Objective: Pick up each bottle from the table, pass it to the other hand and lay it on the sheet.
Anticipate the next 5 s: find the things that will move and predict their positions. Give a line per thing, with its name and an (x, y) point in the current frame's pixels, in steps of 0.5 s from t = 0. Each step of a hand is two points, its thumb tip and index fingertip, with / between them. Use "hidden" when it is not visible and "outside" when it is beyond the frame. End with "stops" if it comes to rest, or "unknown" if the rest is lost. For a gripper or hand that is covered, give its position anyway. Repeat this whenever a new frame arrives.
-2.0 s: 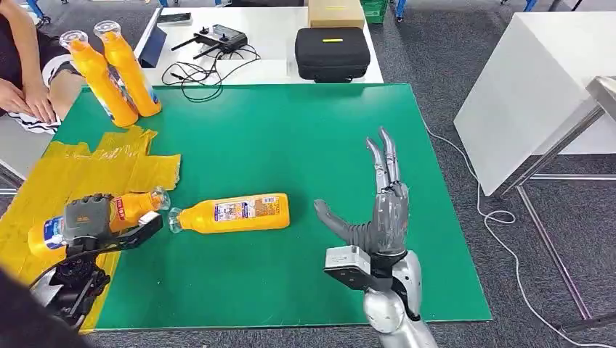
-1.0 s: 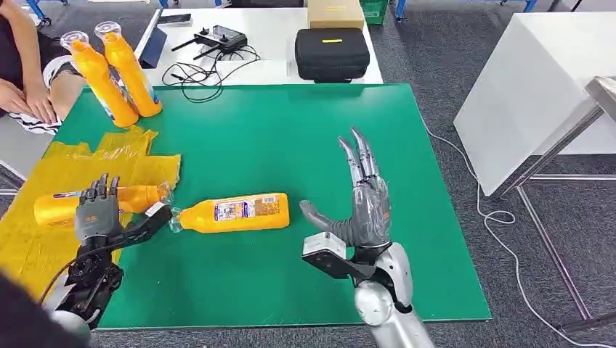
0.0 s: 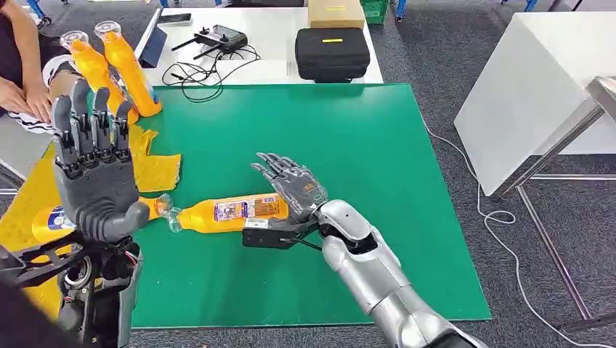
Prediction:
orange juice bottle: (100, 217) (100, 220) (106, 220) (116, 218) (126, 215) (86, 190) (26, 128) (45, 80) (72, 74) (99, 67) (110, 63)
orange juice bottle: (233, 213) (233, 213) (238, 214) (247, 215) (256, 216) (264, 225) (267, 240) (273, 240) (277, 229) (281, 218) (316, 165)
left robot hand: (142, 209)/(126, 104) (127, 244)/(113, 107) (112, 270)/(96, 114) (96, 289)/(76, 122) (80, 309)/(57, 131) (72, 317)/(43, 133) (75, 308)/(44, 123) (84, 294)/(55, 116) (89, 291)/(59, 121) (93, 288)/(64, 126) (159, 239)/(134, 127)
right robot hand: (269, 223)/(252, 164) (273, 207)/(263, 155) (272, 210)/(264, 160) (268, 227)/(257, 176) (263, 244)/(251, 192) (265, 257)/(250, 205) (275, 268)/(261, 218) (284, 267)/(276, 218) (285, 256)/(281, 209) (286, 245)/(287, 199) (306, 198)/(330, 155)
human hand on the left: (25, 95)/(35, 113) (15, 98)/(22, 113) (28, 119)/(37, 129) (57, 151)/(69, 154) (85, 184)/(101, 179) (68, 189)/(84, 172) (18, 127)/(39, 131) (34, 85)/(51, 104) (52, 77)/(64, 94) (70, 69)/(78, 85) (62, 73)/(65, 85)
human hand on the right: (49, 101)/(52, 119) (42, 103)/(39, 121) (40, 104)/(36, 122) (44, 105)/(40, 123) (47, 105)/(45, 124) (48, 105)/(45, 123) (59, 100)/(52, 117) (73, 96)/(61, 111) (64, 99)/(55, 116) (54, 102)/(50, 121) (50, 102)/(48, 121)

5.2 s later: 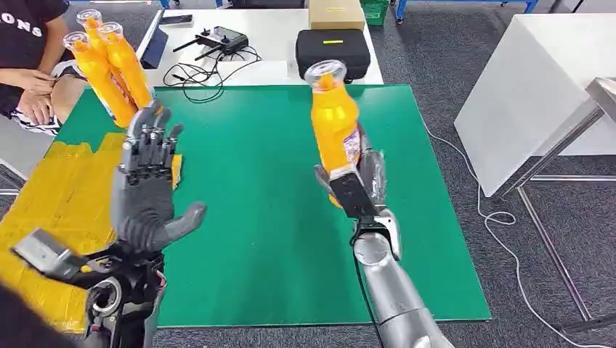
orange juice bottle: (338, 133) (344, 130) (250, 152) (248, 149) (245, 147) (242, 151) (219, 166) (201, 176) (198, 177) (195, 178) (154, 168)
left robot hand: (202, 207)/(179, 127) (239, 189)/(228, 135) (250, 192)/(232, 137) (248, 192)/(231, 136) (246, 191)/(230, 134) (245, 190)/(228, 136) (237, 186)/(228, 140) (230, 186)/(227, 138) (226, 186)/(224, 142) (222, 183)/(221, 152) (181, 161)/(158, 140)
right robot hand: (319, 170)/(358, 128) (314, 169)/(367, 130) (250, 199)/(277, 133) (253, 197)/(273, 133) (257, 196)/(268, 133) (255, 197)/(263, 136) (237, 207)/(240, 146) (225, 214)/(224, 153) (224, 217)/(222, 155) (223, 222)/(220, 157) (213, 233)/(218, 152)
human hand on the left: (52, 77)/(53, 88) (44, 76)/(47, 87) (43, 75)/(46, 85) (40, 74)/(45, 83) (36, 73)/(45, 82) stops

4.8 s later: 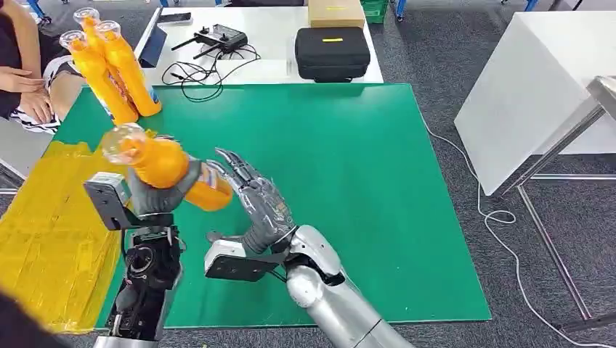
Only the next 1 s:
orange juice bottle: (171, 170) (127, 165) (91, 179)
left robot hand: (196, 164)/(173, 139) (159, 156)/(135, 140) (125, 190)/(117, 144)
right robot hand: (211, 237)/(207, 162) (218, 228)/(236, 138) (267, 208)/(313, 117)

